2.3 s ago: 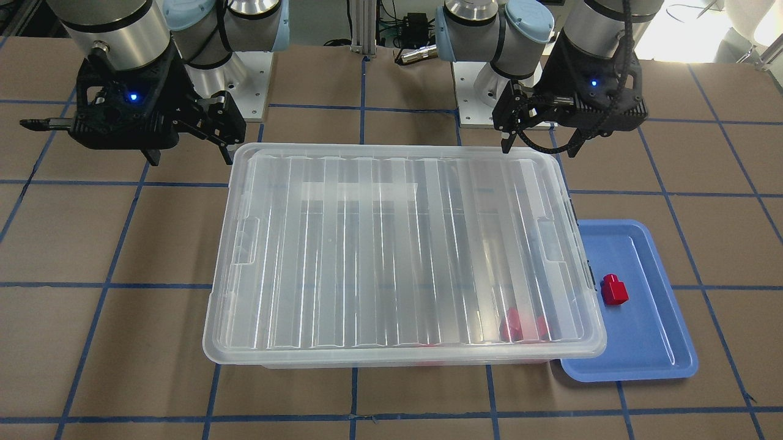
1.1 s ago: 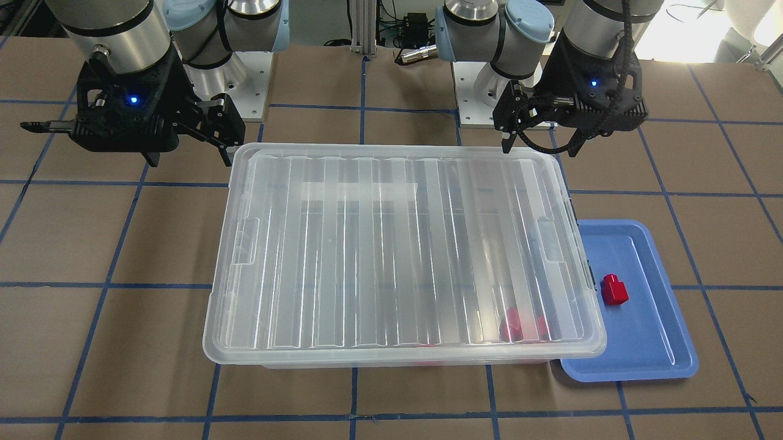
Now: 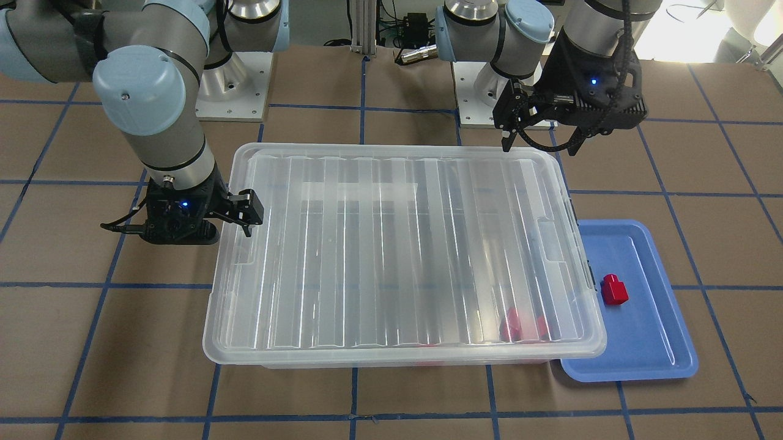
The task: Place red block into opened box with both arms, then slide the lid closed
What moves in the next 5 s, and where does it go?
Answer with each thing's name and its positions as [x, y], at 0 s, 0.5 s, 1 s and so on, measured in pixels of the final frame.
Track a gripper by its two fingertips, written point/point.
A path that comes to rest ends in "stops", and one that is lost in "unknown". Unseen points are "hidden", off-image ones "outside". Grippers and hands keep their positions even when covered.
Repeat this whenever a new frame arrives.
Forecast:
clear plastic lid: [400, 249] [380, 249] [361, 249] [339, 248] [318, 247] [297, 246] [288, 245] [281, 245] stops
red block: [614, 290] [614, 290] [614, 290] [614, 290] [614, 290] [614, 290] [614, 290] [614, 290] [618, 291] [624, 294] [649, 287]
robot's left gripper: [566, 152]/[507, 148] [566, 151]/[507, 147] [567, 151]/[508, 147] [589, 158]/[529, 153] [656, 200]/[601, 194] [667, 255]/[619, 246] [647, 283]/[605, 274] [640, 285]/[600, 277] [633, 285]/[598, 280] [627, 288]/[612, 286] [659, 284]/[642, 281]
robot's right gripper: [247, 231]/[193, 231] [228, 240]/[172, 237] [195, 243]/[137, 236] [166, 242]/[107, 234] [140, 237]/[80, 229] [126, 229]/[64, 221] [113, 227]/[51, 219] [106, 223]/[43, 216] [136, 189]/[69, 186] [197, 173]/[133, 173] [216, 177]/[150, 175]

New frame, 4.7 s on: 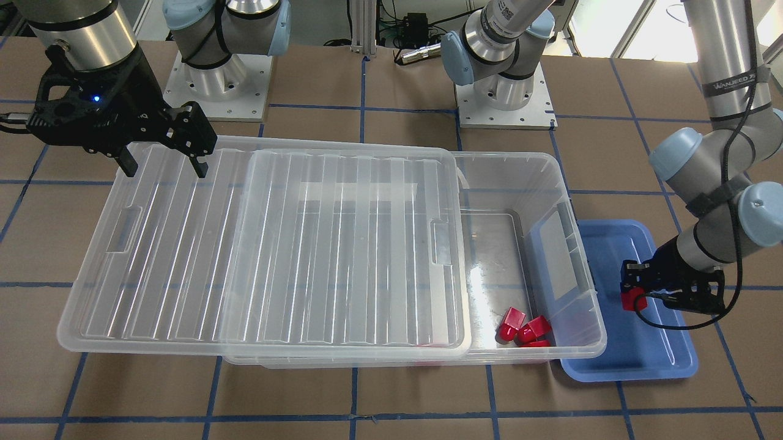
red block: [633, 297] [643, 279] [564, 247] [528, 241] [508, 245] [500, 246] [495, 246] stops
robot's left gripper: [638, 291]/[622, 289] [658, 271]/[640, 267] [578, 231]/[558, 228] [525, 238]/[507, 236] [511, 238]/[495, 237] [503, 238]/[487, 237] [501, 239]/[485, 238] [533, 241]/[487, 240] [553, 204]/[498, 201] [550, 164]/[490, 158] [577, 151]/[515, 145]
robot's right gripper: [202, 173]/[137, 172] [224, 179]/[159, 178] [228, 181]/[162, 179] [214, 182]/[149, 179] [201, 182]/[135, 178] [201, 181]/[135, 177] [201, 181]/[135, 177] [194, 181]/[128, 177] [123, 172]/[54, 168] [52, 168]/outside [38, 184]/outside

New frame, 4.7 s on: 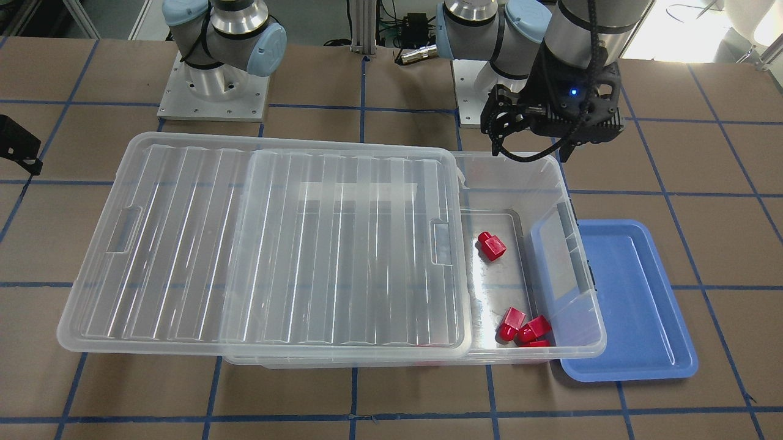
clear plastic lid: [278, 244] [278, 244] [278, 244] [312, 246] [345, 247] [378, 248] [392, 249] stops
robot's left gripper: [559, 158]/[497, 152] [586, 148]/[524, 143] [589, 142]/[527, 138] [588, 146]/[527, 141] stops
robot's right gripper: [37, 170]/outside [52, 196]/outside [84, 211]/[29, 209] [113, 216]/[59, 216] [150, 222]/[94, 224] [197, 224]/[143, 226] [212, 226]/[157, 229] [201, 202]/[136, 204] [238, 164]/[170, 166] [241, 157]/[173, 160] [242, 157]/[175, 159]

